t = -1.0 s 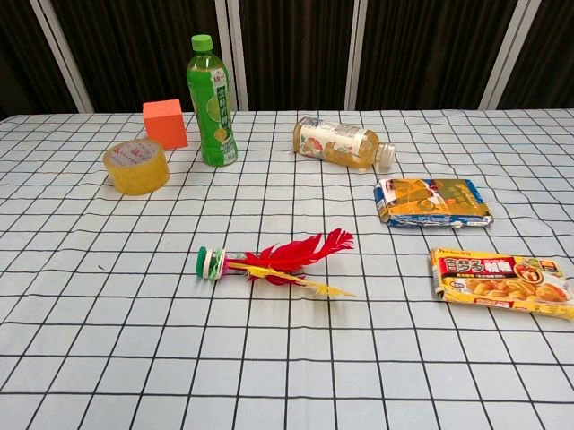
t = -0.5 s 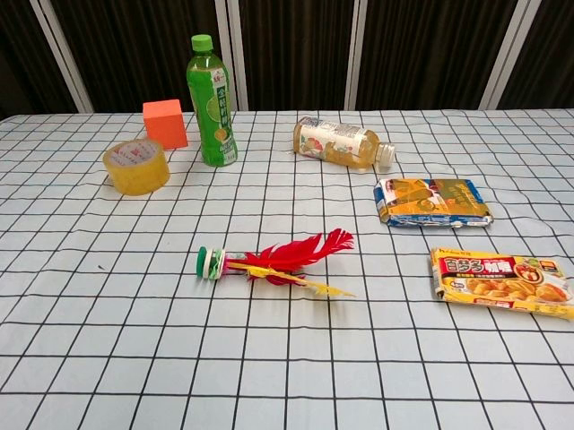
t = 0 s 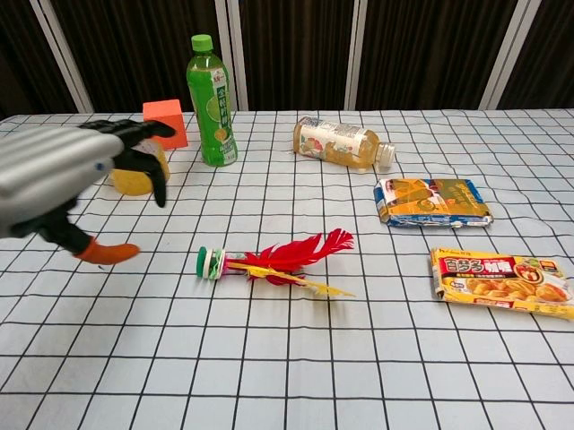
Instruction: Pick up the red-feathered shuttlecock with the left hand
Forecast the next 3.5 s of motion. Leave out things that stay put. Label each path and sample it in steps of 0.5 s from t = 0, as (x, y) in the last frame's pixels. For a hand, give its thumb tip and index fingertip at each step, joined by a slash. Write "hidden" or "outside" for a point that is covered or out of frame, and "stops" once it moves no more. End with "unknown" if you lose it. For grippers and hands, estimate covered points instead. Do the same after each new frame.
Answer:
red-feathered shuttlecock: (272, 262) (272, 262) (272, 262) (272, 262) (270, 248) (221, 197) (160, 202) (146, 203)
left robot hand: (137, 250)/(161, 205) (259, 284)/(273, 256) (280, 281)/(285, 269) (277, 278)/(278, 271) (272, 247)/(271, 240) (217, 193)/(213, 182) (150, 193)/(151, 176) (151, 212)/(169, 90)

